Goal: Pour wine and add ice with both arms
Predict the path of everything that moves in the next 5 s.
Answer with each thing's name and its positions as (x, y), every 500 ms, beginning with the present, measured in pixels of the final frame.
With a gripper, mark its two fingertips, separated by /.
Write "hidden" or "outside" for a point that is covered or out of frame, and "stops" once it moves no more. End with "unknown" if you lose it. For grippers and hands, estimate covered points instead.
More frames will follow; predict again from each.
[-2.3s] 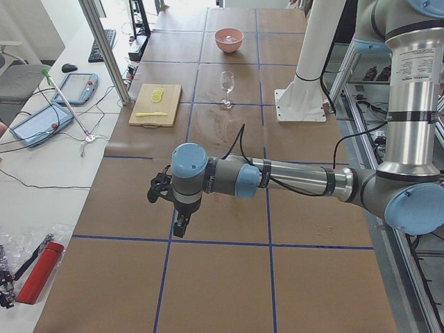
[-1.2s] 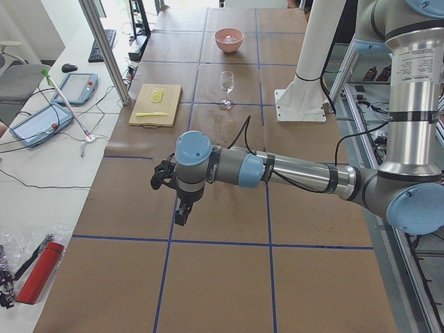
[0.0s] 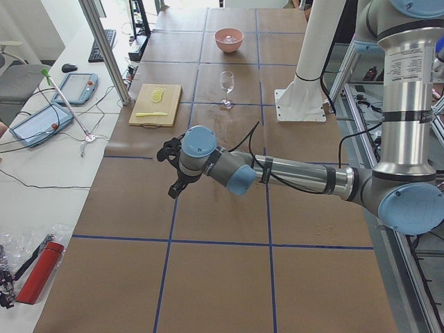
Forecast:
robot's left gripper: (177, 193)/(193, 176) (201, 190)/(212, 173) (219, 196)/(232, 180) (226, 190)/(236, 174) (228, 178)/(236, 162) (227, 176)/(233, 161) (224, 179)/(228, 164) (223, 177)/(227, 162) (223, 179)/(226, 165) (222, 177)/(224, 167) (222, 174)/(223, 170)

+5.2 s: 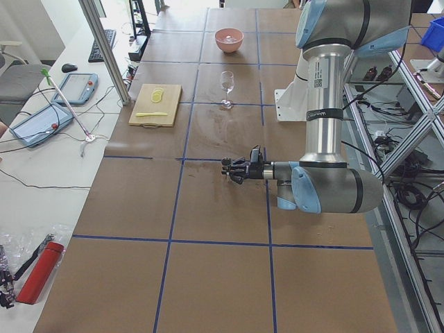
steel jigger: (226, 169) (227, 149) (229, 130) (229, 109) (228, 90) (228, 87) (229, 84) (227, 83) (226, 83) stops
robot's left gripper: (222, 173)/(222, 169) (222, 154)/(223, 151) (225, 127)/(226, 124) (224, 106)/(225, 103) (224, 91)/(226, 89) (224, 87)/(226, 85) (222, 86)/(225, 86) (221, 86)/(224, 86) stops

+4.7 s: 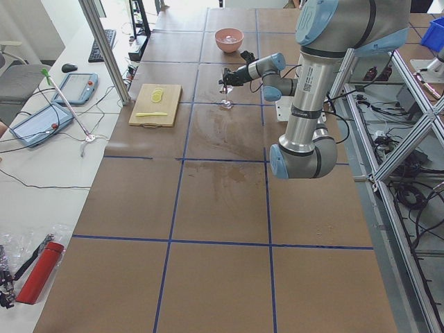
steel jigger: (225, 81) (224, 80) (223, 79) (222, 77) (221, 75) (220, 88) (219, 102) (219, 123) (220, 146) (220, 170) (222, 171)
robot's left gripper: (219, 84)/(222, 86) (218, 84)/(221, 86) (217, 82)/(219, 85) (216, 80)/(218, 84) (215, 79)/(217, 82) (214, 76)/(216, 79) (214, 99)/(216, 99) (212, 142)/(213, 139) (213, 170)/(215, 167) (218, 174)/(219, 171) (219, 174)/(220, 171)

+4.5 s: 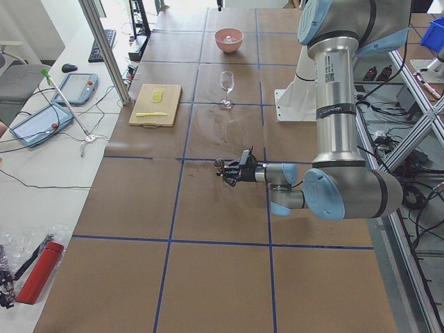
steel jigger: (220, 171) (222, 171) (223, 171) (226, 171) (229, 171) (232, 171) (233, 172) (233, 172) (234, 172) hidden hidden
robot's left gripper: (218, 174)/(219, 171) (219, 174)/(221, 171) (222, 173)/(223, 170) (223, 174)/(224, 170) (224, 175)/(225, 170) (224, 177)/(227, 168) (224, 178)/(229, 166) (231, 180)/(238, 168) (239, 184)/(247, 173) (239, 197)/(247, 186) (231, 204)/(238, 190)

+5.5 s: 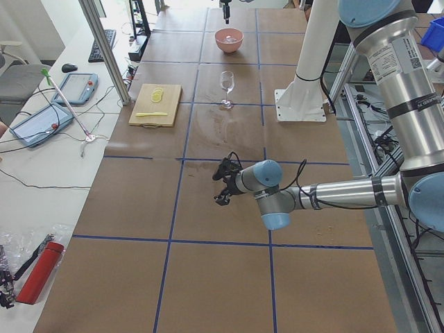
clear ice cube: (230, 39) (230, 39) (230, 39) (230, 39) (230, 39) (230, 39) (230, 39) (229, 38) (226, 35) (218, 39) (217, 48)
robot's left gripper: (216, 198)/(224, 183) (212, 199)/(221, 180) (212, 197)/(219, 177) (210, 197)/(217, 177) (210, 198)/(216, 177) (209, 198)/(216, 177) (208, 198)/(215, 178) (208, 198)/(215, 178) (208, 198)/(215, 177) (210, 196)/(217, 176) (206, 201)/(216, 182)
robot's right gripper: (228, 26)/(226, 21) (228, 34)/(225, 28) (228, 38)/(225, 32) (232, 40)/(228, 35) (232, 41)/(229, 36) (232, 42)/(229, 37) (231, 42)/(229, 38) (231, 41)/(230, 40) (226, 35)/(225, 34) (217, 37)/(217, 36) (216, 49)/(217, 48)

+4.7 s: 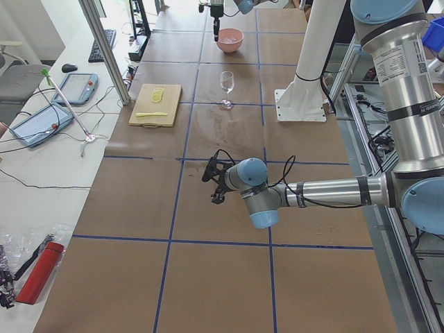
clear ice cube: (216, 41) (218, 51) (221, 60) (223, 64) (224, 68) (226, 75) (227, 86) stops
robot's left gripper: (213, 196)/(220, 176) (199, 204)/(211, 185) (197, 207)/(208, 188) (197, 205)/(207, 186) (196, 204)/(207, 185) (196, 204)/(207, 185) (195, 205)/(206, 186) (188, 212)/(199, 193) (157, 212)/(172, 192) (161, 214)/(175, 192) (178, 223)/(192, 202)
robot's right gripper: (217, 42)/(217, 41) (217, 53)/(218, 52) (221, 62)/(222, 61) (225, 68)/(226, 67) (226, 71)/(227, 70) (224, 73)/(227, 70) (220, 62)/(225, 58) (213, 40)/(216, 36) (212, 19)/(212, 13) (216, 4)/outside (216, 2)/outside

